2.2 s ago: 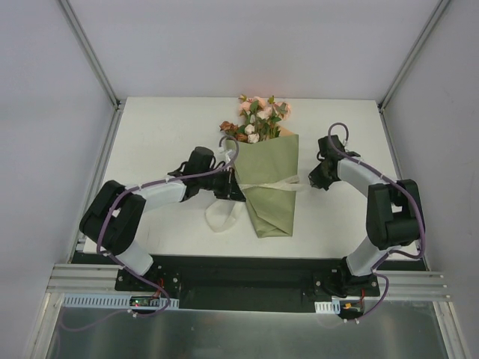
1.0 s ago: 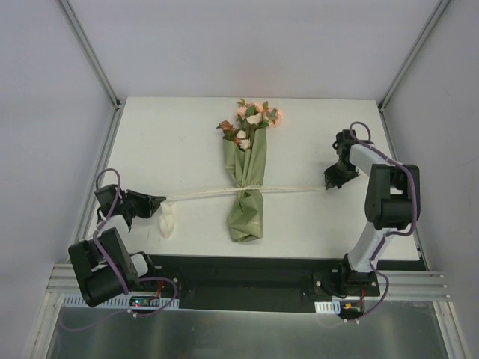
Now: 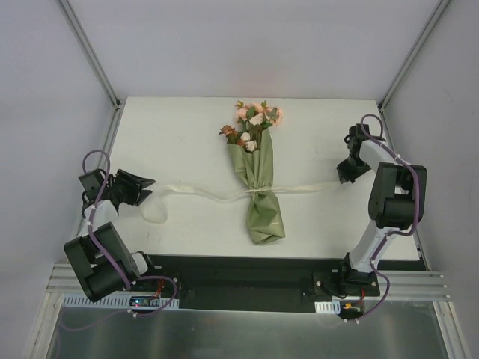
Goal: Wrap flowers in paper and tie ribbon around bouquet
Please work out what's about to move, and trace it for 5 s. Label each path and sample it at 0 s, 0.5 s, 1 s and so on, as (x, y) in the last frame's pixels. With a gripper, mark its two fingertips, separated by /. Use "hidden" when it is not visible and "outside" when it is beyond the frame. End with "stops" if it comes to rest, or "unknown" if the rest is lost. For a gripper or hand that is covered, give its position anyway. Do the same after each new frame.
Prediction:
cream ribbon: (231, 197) (232, 201) (232, 201) (232, 201) (232, 201) (232, 201) (232, 201) (235, 203) (244, 198) (249, 192) (253, 191)
robot's left gripper: (150, 189)/(153, 180) (195, 182)/(212, 179) (226, 192)/(241, 204) (228, 198)/(239, 207) (207, 191)/(228, 182) (210, 205)/(222, 188) (213, 209)/(219, 197) (220, 202)/(221, 201) (231, 181)/(232, 180) (249, 182)/(250, 182) (259, 191)/(259, 191)
robot's right gripper: (343, 182)/(343, 183) (324, 169)/(341, 188) (289, 178)/(301, 198) (302, 176)/(317, 194) (306, 173)/(323, 190) (312, 172)/(330, 188) (321, 172)/(340, 188) (332, 176)/(351, 194) (335, 181)/(353, 196) (341, 175)/(353, 183) (317, 160)/(317, 160)

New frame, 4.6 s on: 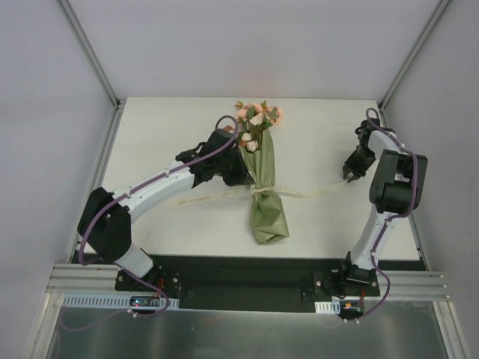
robot's left gripper: (254, 182)/(254, 182) (256, 196)/(257, 196) (250, 206)/(251, 206) (248, 219)/(249, 219) (249, 216)/(250, 216) (249, 199)/(249, 199) (240, 204)/(241, 204) (234, 206)/(234, 206) (233, 208)/(234, 207) (236, 198)/(236, 198) (239, 197)/(240, 197)
robot's right gripper: (346, 179)/(349, 181) (283, 152)/(283, 152) (232, 189)/(232, 189) (230, 218)/(230, 218) (237, 191)/(250, 190) (244, 231)/(257, 212) (224, 231)/(232, 212) (225, 225)/(228, 216) (226, 219)/(226, 219) (262, 206)/(262, 206) (317, 222)/(317, 222)

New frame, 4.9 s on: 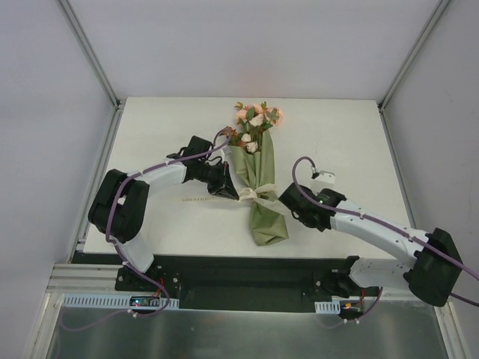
robot's left gripper: (239, 197)/(240, 197) (240, 196)/(240, 196) (241, 197)/(242, 197) (241, 198)/(242, 198) (240, 205)/(240, 204) (237, 220)/(241, 220) (248, 177)/(252, 177) (250, 186)/(259, 188) (255, 187)/(265, 190) (259, 189)/(263, 190) (263, 189)/(263, 190)
robot's right gripper: (313, 216)/(313, 216) (297, 215)/(316, 214) (277, 201)/(287, 198) (273, 204)/(278, 203) (274, 197)/(276, 196) (272, 194)/(272, 194) (271, 197)/(271, 197) (271, 200)/(271, 200) stops

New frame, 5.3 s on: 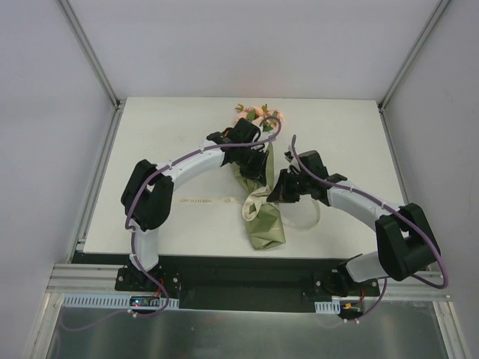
robot's left gripper: (266, 184)/(267, 184) (264, 191)/(264, 191) (262, 196)/(262, 196) (262, 195)/(263, 195) (263, 196)/(263, 196) (263, 198)/(264, 198) (250, 181)/(256, 182) (253, 187)/(259, 189) (254, 192)/(259, 193) (257, 191)/(257, 191) (257, 189)/(257, 189)
robot's right gripper: (268, 200)/(268, 200) (262, 194)/(262, 194) (263, 194)/(265, 195) (268, 193)/(277, 198) (263, 193)/(269, 200) (260, 194)/(261, 194) (260, 195)/(260, 195) (260, 193)/(260, 193) (259, 193)/(259, 193) (262, 197)/(262, 197) (267, 195)/(272, 196)

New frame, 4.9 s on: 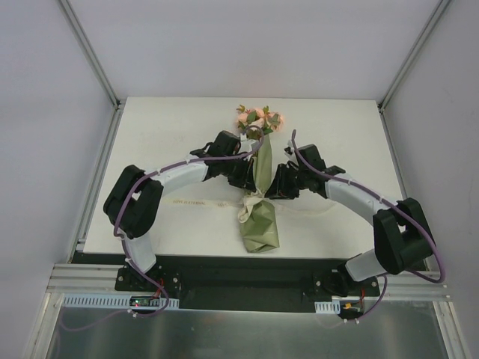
robot's left gripper: (256, 190)/(257, 190) (259, 188)/(260, 188) (255, 187)/(259, 188) (246, 205)/(255, 210) (239, 212)/(249, 217) (233, 212)/(248, 217) (226, 212)/(241, 214) (231, 210)/(244, 215) (239, 212)/(239, 212) (232, 221)/(232, 221) (225, 223)/(226, 223)
robot's right gripper: (266, 196)/(270, 197) (261, 189)/(266, 188) (259, 190)/(259, 190) (259, 189)/(259, 189) (259, 189)/(259, 189) (259, 189)/(259, 189) (258, 189)/(258, 189) (258, 189)/(258, 189) (256, 185)/(256, 185) (266, 179)/(266, 179) (278, 187)/(278, 187)

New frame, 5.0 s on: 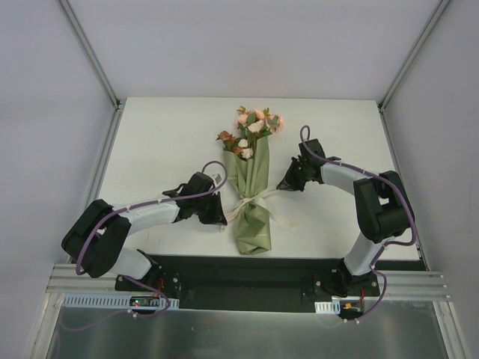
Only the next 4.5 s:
flower bouquet in green paper: (250, 178) (252, 177) (242, 180) (240, 183) (242, 185) (245, 185) (249, 180) (257, 170) (267, 163) (273, 161)
cream ribbon: (251, 202) (254, 200) (241, 204) (239, 207) (243, 208) (245, 209) (250, 203) (256, 194) (265, 188) (272, 185)
robot's left gripper: (225, 223)/(226, 223) (220, 218)/(221, 218) (205, 227)/(206, 227) (216, 229)/(217, 229) (223, 227)/(224, 227) (223, 228)/(223, 228) (217, 223)/(217, 223) (220, 205)/(221, 205) (230, 190)/(231, 190) (207, 168)/(219, 165)
robot's right gripper: (279, 187)/(279, 187) (288, 185)/(288, 185) (301, 174)/(301, 174) (260, 186)/(273, 189) (265, 200)/(277, 202) (272, 204)/(272, 204) (288, 189)/(288, 189) (299, 182)/(299, 182) (316, 174)/(316, 174) (327, 135)/(355, 144)

